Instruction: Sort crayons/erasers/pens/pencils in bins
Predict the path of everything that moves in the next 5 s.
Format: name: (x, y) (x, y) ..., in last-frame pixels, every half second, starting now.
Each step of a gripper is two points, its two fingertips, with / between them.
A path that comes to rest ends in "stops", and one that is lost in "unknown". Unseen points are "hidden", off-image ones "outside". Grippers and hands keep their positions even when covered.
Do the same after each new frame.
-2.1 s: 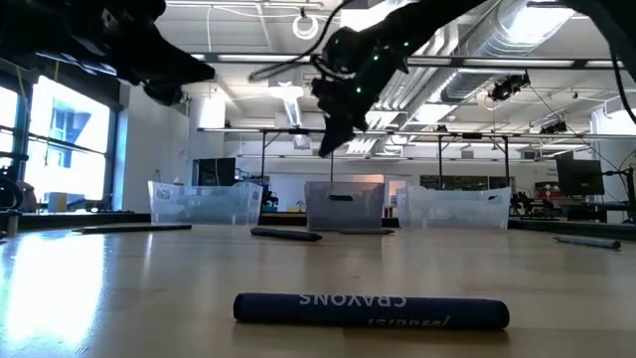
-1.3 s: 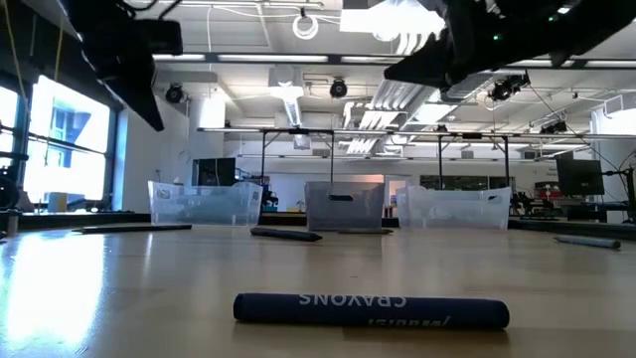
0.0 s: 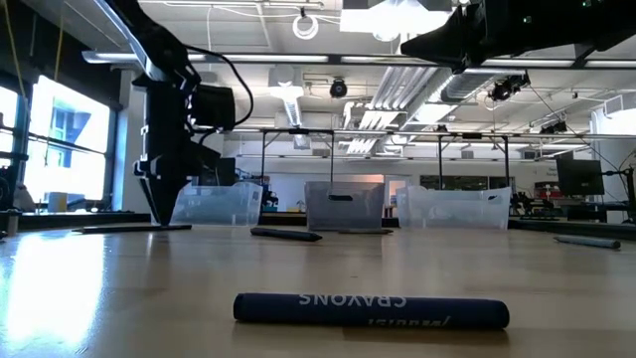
long dark pencil: (131, 229) (131, 229) (130, 229) (130, 224) (142, 212) (162, 204) (178, 194) (189, 184) (197, 178) (201, 177) (206, 175)
robot's left gripper: (164, 219)/(167, 221) (159, 228)/(161, 229) (156, 233)/(156, 233) (160, 224)/(159, 224) (187, 207)/(187, 207) (201, 199)/(200, 198) (224, 184)/(224, 183) (238, 168)/(237, 167) (253, 155)/(252, 154) (253, 155)/(253, 154) (264, 113)/(262, 104)
robot's right gripper: (401, 49)/(401, 49) (401, 49)/(401, 49) (401, 49)/(401, 49) (403, 57)/(403, 57) (418, 76)/(418, 76) (374, 117)/(372, 128) (300, 149)/(307, 175) (271, 134)/(281, 160) (271, 123)/(278, 142) (274, 129)/(275, 130) (275, 129)/(275, 130)

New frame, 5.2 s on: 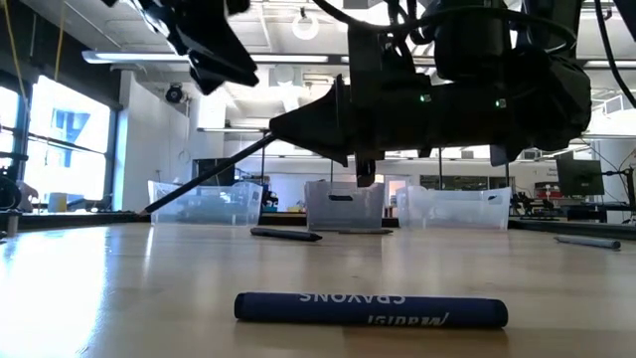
long dark pencil: (208, 175) (298, 148) (387, 121) (428, 131) (436, 165) (442, 187) (446, 203) (447, 223) stops
robot's left gripper: (257, 83)/(255, 74) (229, 73)/(228, 69) (230, 78)/(230, 77) (233, 77)/(232, 77) (231, 79)/(231, 79) (230, 82)/(230, 82) (230, 82)/(230, 82) (228, 86)/(228, 86) (226, 86)/(226, 86) (224, 112)/(224, 112) (228, 123)/(228, 123)
robot's right gripper: (275, 128)/(275, 129) (335, 69)/(335, 70) (430, 49)/(430, 49) (463, 123)/(463, 123) (462, 151)/(463, 151) (460, 161)/(461, 162) (463, 167)/(467, 170) (458, 165)/(467, 169) (440, 154)/(441, 155) (452, 136)/(452, 136) (499, 152)/(499, 152)

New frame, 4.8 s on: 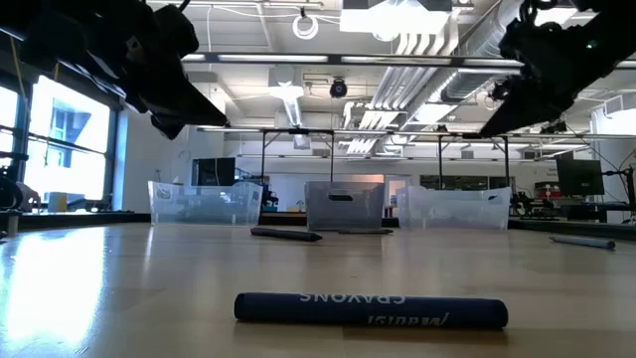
grey crayon: (582, 242) (582, 242) (582, 242) (578, 242) (559, 233) (524, 207) (396, 121) (374, 154) (351, 187) (346, 208) (346, 223)
robot's left gripper: (228, 123)/(228, 122) (228, 122)/(228, 122) (229, 121)/(229, 121) (229, 121)/(229, 121) (229, 121)/(228, 121) (228, 121)/(228, 121) (230, 116)/(230, 116) (230, 116)/(230, 116) (230, 116)/(230, 116) (228, 117)/(228, 117) (201, 124)/(201, 124)
robot's right gripper: (481, 134)/(481, 134) (514, 187)/(516, 187) (559, 219)/(574, 216) (562, 242)/(576, 240) (558, 244)/(559, 244) (520, 208)/(520, 208) (395, 122)/(395, 122) (343, 180)/(343, 179) (339, 202)/(341, 202) (341, 188)/(346, 187) (362, 130)/(363, 130)

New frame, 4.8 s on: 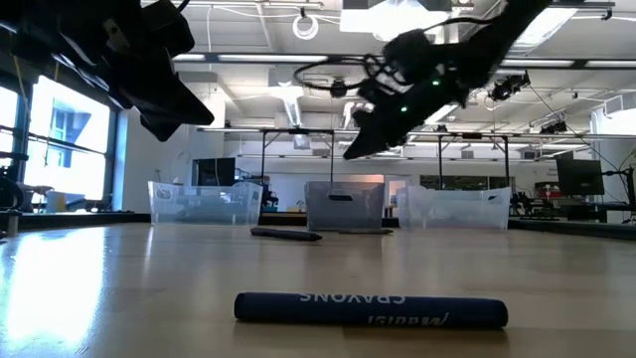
black pen: hidden hidden hidden hidden hidden (6, 240) (12, 241) (18, 242) (78, 208) (175, 151) (215, 147)
robot's left gripper: (217, 123)/(217, 123) (132, 135)/(132, 135) (29, 169)/(44, 163) outside outside outside (9, 249)/(5, 249) (13, 261)/(4, 264) (49, 228)/(48, 228) (188, 143)/(188, 144) (222, 145)/(223, 146)
robot's right gripper: (344, 158)/(345, 158) (393, 106)/(393, 106) (394, 88)/(394, 88) stops

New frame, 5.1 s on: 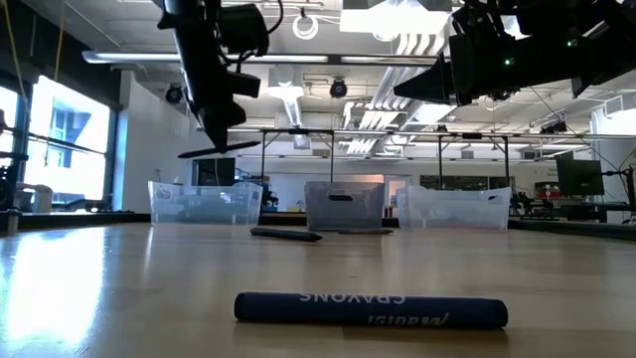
black pen: (220, 149) (227, 162) (237, 168) (223, 179) (209, 191) (203, 201) (198, 212) (195, 221) stops
robot's left gripper: (221, 146)/(221, 147) (226, 158)/(227, 159) (235, 163)/(236, 163) (237, 177)/(238, 178) (216, 186)/(217, 187) (209, 187)/(212, 190) (212, 158)/(212, 159) (252, 120)/(252, 120) (242, 102)/(242, 102) (222, 88)/(222, 88) (208, 58)/(208, 58)

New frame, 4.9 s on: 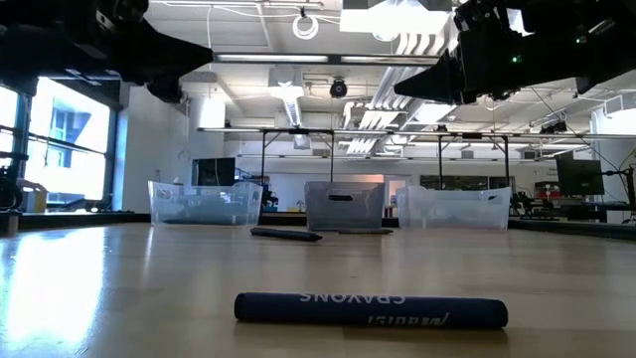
robot's left gripper: (214, 58)/(214, 58) (193, 76)/(193, 75) (193, 78)/(193, 78) (195, 80)/(195, 80) (192, 86)/(192, 86) (192, 90)/(192, 90) stops
robot's right gripper: (394, 90)/(394, 90) (397, 94)/(397, 94) (446, 80)/(446, 80) (476, 86)/(476, 86) (501, 117)/(501, 117) outside outside outside outside outside outside

